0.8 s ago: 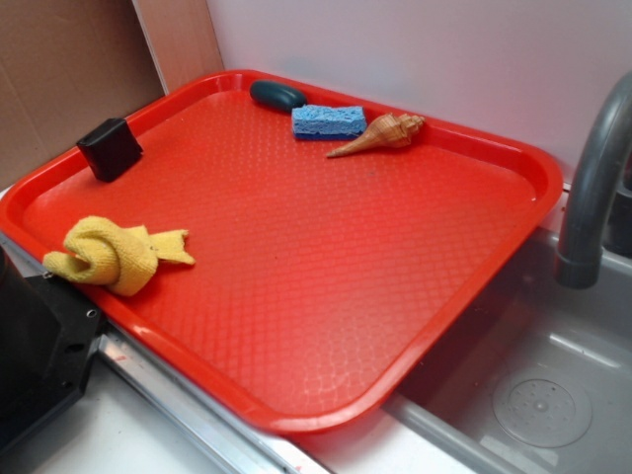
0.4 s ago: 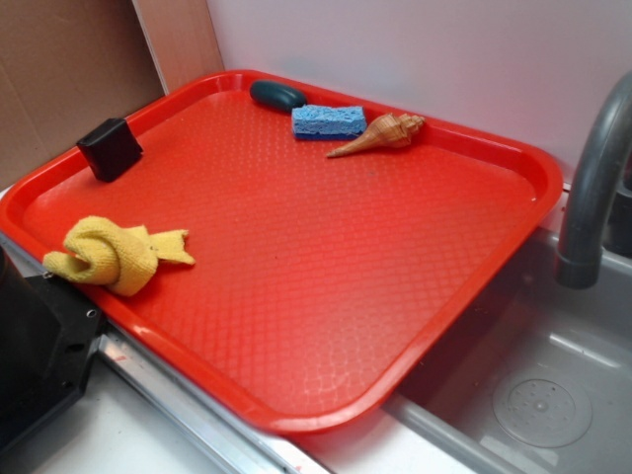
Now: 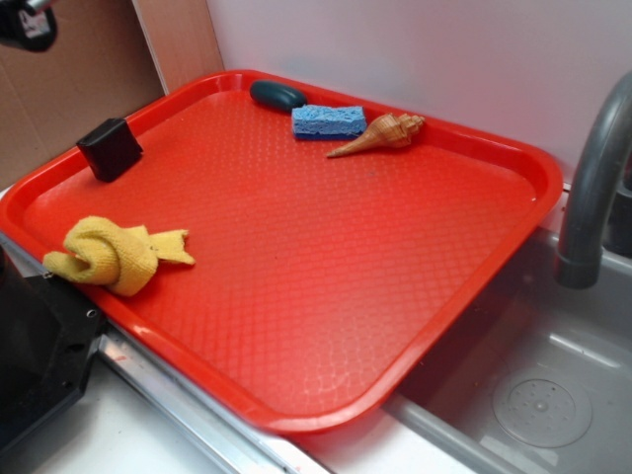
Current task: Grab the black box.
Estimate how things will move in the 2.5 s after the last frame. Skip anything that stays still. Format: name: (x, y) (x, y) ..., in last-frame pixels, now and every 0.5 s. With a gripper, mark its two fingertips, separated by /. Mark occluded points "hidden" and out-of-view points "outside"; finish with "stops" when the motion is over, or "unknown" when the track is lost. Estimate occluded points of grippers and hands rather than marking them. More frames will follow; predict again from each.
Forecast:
black robot gripper: (0, 14)/(38, 46) (16, 41)/(63, 74) (32, 69)/(88, 101) (19, 85)/(77, 109) (56, 126)/(108, 147) (90, 143)/(134, 161)

